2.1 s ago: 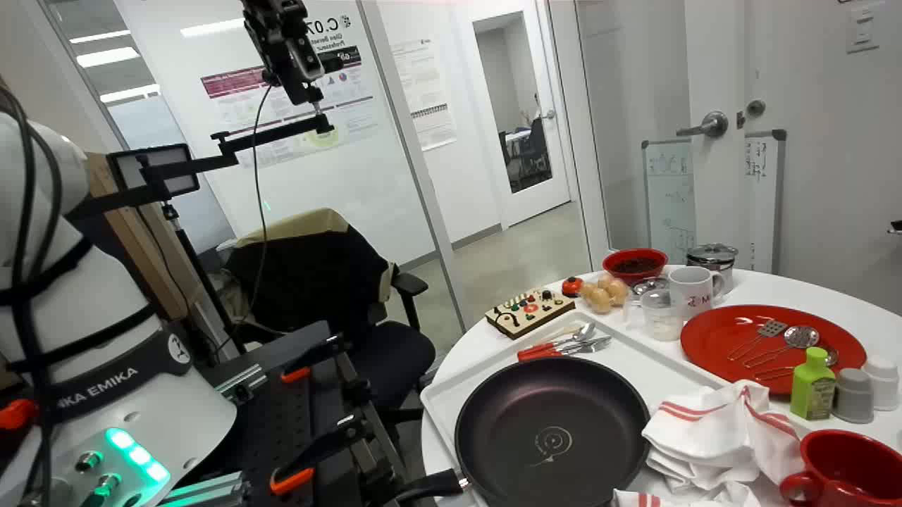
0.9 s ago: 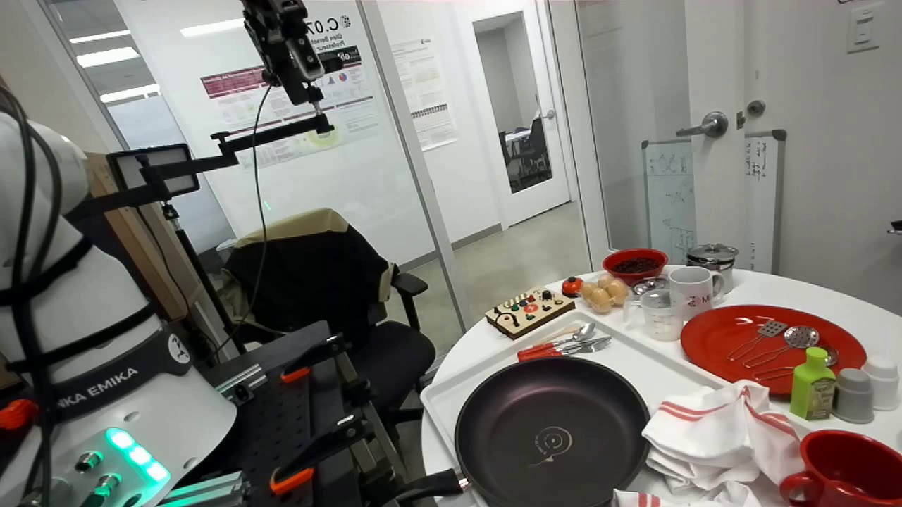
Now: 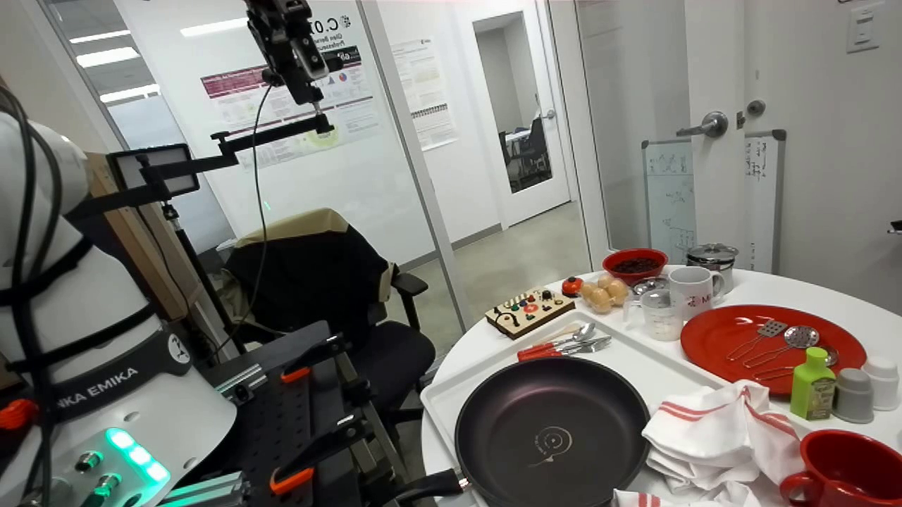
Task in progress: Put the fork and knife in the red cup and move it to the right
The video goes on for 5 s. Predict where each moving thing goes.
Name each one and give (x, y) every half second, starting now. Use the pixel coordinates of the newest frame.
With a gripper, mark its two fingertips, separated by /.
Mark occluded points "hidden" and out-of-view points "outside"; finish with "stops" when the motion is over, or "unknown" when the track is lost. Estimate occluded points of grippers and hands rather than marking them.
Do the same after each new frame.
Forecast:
gripper: (323, 76)/(310, 101) (378, 71)/(356, 96) (446, 60)/(415, 84) (501, 74)/(466, 88) (531, 109)/(495, 114) (542, 150)/(509, 149) (549, 192)/(519, 187) (549, 235)/(521, 226) (551, 268)/(524, 257) (567, 288)/(539, 278) (573, 285)/(544, 276)

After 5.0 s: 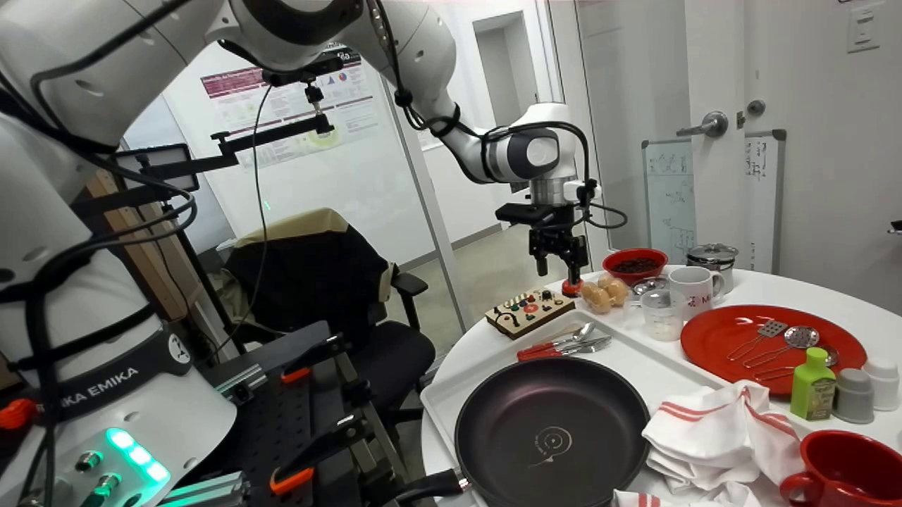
gripper: (573, 285)/(544, 276) (574, 282)/(545, 274) (574, 283)/(545, 274) (575, 285)/(546, 276) (574, 296)/(546, 281) (581, 312)/(556, 294) (589, 327)/(564, 307) (585, 331)/(561, 311) (577, 327)/(553, 309) (579, 344)/(556, 325) (579, 344)/(556, 325)

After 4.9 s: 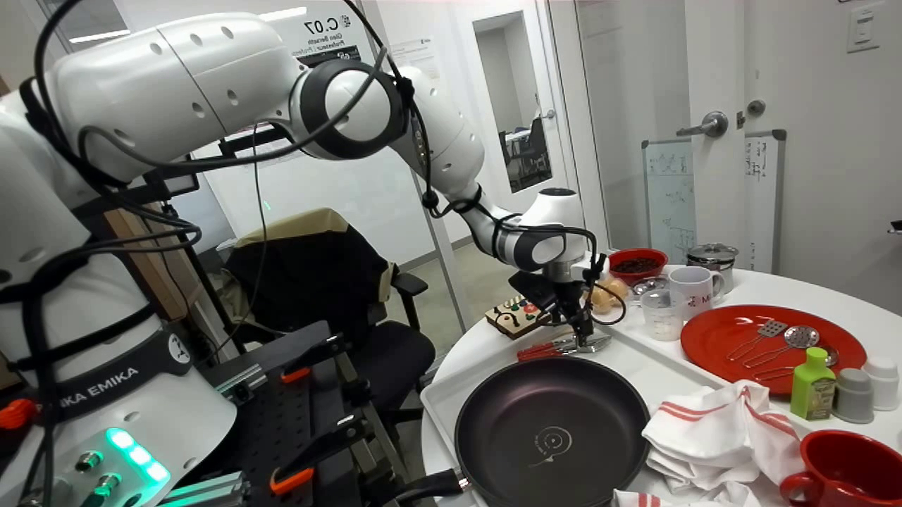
gripper: (579, 345)/(556, 326) (575, 342)/(552, 323) (574, 342)/(552, 324) (573, 343)/(554, 327) (566, 341)/(560, 335) (565, 339)/(563, 337) (567, 336)/(565, 334) (573, 320)/(571, 318) (581, 308)/(579, 306) (569, 325)/(556, 315) (561, 334)/(538, 315)

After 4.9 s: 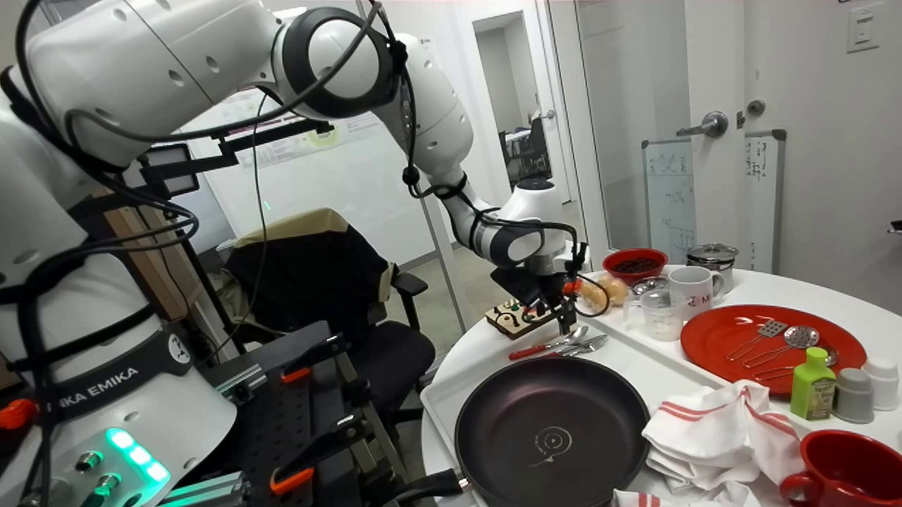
gripper: (563, 332)/(542, 315) (553, 339)/(530, 319) (545, 351)/(523, 330) (545, 355)/(528, 338) (538, 350)/(534, 346) (536, 349)/(536, 348) (537, 344)/(537, 344) (539, 347)/(531, 339) (545, 353)/(525, 334) (550, 362)/(528, 340) (555, 366)/(533, 344)

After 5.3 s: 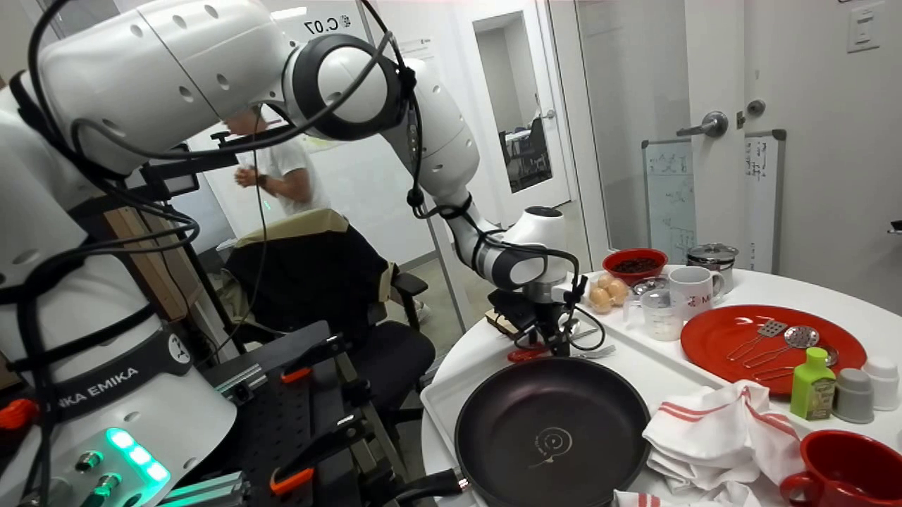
red-handled fork: (554, 355) (553, 353) (552, 350) (556, 343) (562, 334) (574, 314) (606, 306) (653, 311) (709, 331) (763, 356) (830, 388)
red-handled knife: (564, 356) (561, 353) (558, 348) (561, 341) (568, 331) (581, 313) (615, 305) (665, 308) (724, 325) (784, 346) (848, 383)
gripper: (555, 365)/(533, 343) (553, 362)/(536, 345) (548, 355)/(544, 351) (548, 354)/(544, 351) (552, 341)/(548, 337) (566, 320)/(561, 316) (597, 308)/(592, 304) (648, 317)/(642, 312) (703, 339)/(696, 333) (756, 364)/(748, 356) (827, 401)/(818, 391)

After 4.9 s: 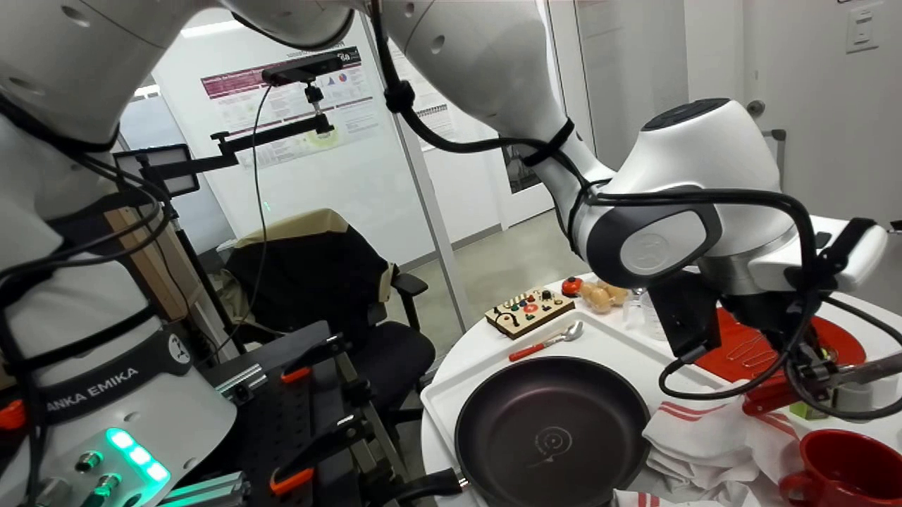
red-handled fork: (822, 384) (882, 412) (846, 382) (864, 379) (888, 394) (899, 434) (896, 446) (876, 446) (869, 456) stops
red-handled knife: (841, 379) (893, 412) (863, 378) (879, 375) (898, 392) (900, 438) (900, 450) (887, 447) (880, 457) stops
gripper: (815, 395)/(807, 385) (886, 423)/(875, 411) (849, 392)/(840, 382) (854, 386)/(846, 375) outside/(898, 384) outside outside (894, 438)/(886, 426) (878, 434)/(870, 423) (894, 445)/(887, 432) (901, 435)/(894, 422)

